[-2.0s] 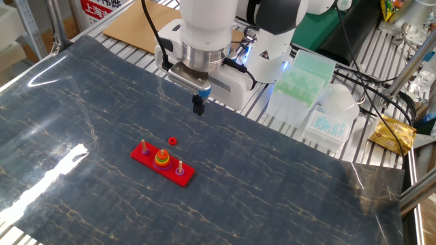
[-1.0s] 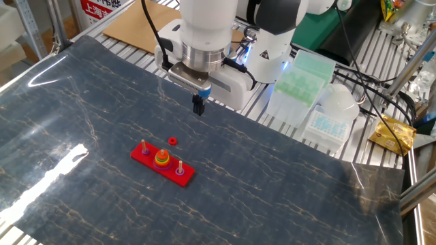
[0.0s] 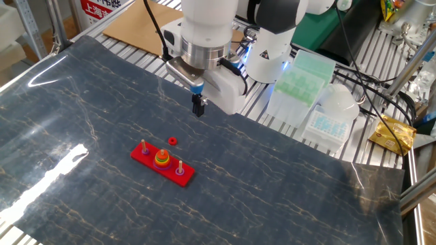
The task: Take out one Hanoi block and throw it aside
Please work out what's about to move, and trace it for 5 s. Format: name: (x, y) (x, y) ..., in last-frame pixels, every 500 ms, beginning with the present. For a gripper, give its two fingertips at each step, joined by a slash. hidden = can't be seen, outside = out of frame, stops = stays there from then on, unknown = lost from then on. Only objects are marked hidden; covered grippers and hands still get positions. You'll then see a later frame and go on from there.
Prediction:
gripper: (197, 114)/(197, 114) (193, 118)/(193, 118) (180, 121)/(180, 121) (176, 119)/(176, 119) (175, 119)/(175, 119) (175, 119)/(175, 119) (176, 119)/(176, 119) (175, 122)/(175, 122) (171, 125)/(171, 125) (163, 129)/(163, 129) (163, 134)/(163, 134)

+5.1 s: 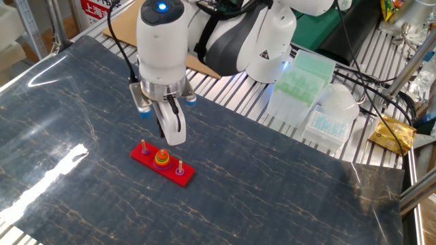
gripper: (163, 135)/(163, 135) (162, 139)/(162, 139) (161, 141)/(161, 141) (161, 143)/(161, 143) (161, 145)/(161, 145) (162, 145)/(162, 145) (162, 145)/(162, 145) (163, 150)/(163, 150) stops

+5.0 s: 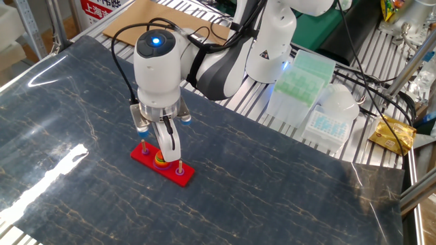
gripper: (163, 151)/(163, 151) (161, 148)/(164, 154) (159, 142)/(168, 167) (159, 145)/(168, 170) (159, 146)/(168, 170) (160, 145)/(169, 169) (159, 145)/(169, 169) (159, 145)/(169, 169) (159, 145)/(169, 169) (163, 154)/(165, 160) (162, 149)/(165, 156)

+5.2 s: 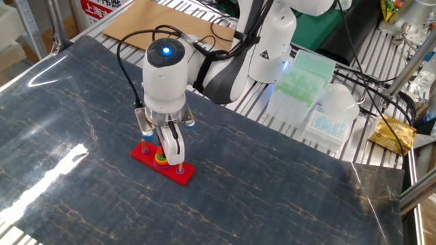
orange Hanoi ring: (163, 151) (165, 149) (166, 147) (168, 145) (172, 149) (176, 154) (174, 159) (165, 170) (158, 180) (159, 186) (159, 189)
gripper: (163, 149)/(165, 156) (164, 142)/(166, 149) (167, 142)/(169, 148) (169, 143)/(171, 150) (174, 148)/(176, 155) (176, 154)/(178, 160) (173, 158)/(174, 165) (162, 172)/(164, 179) (158, 180)/(160, 187) stops

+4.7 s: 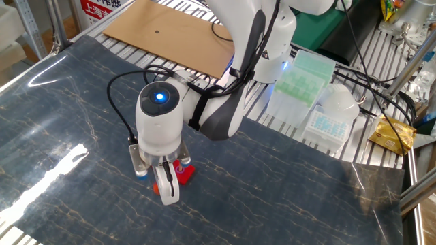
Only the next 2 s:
gripper: (158, 181)/(160, 187) (158, 181)/(160, 187) (155, 170)/(164, 197) (159, 161)/(169, 188) (161, 144)/(174, 171)

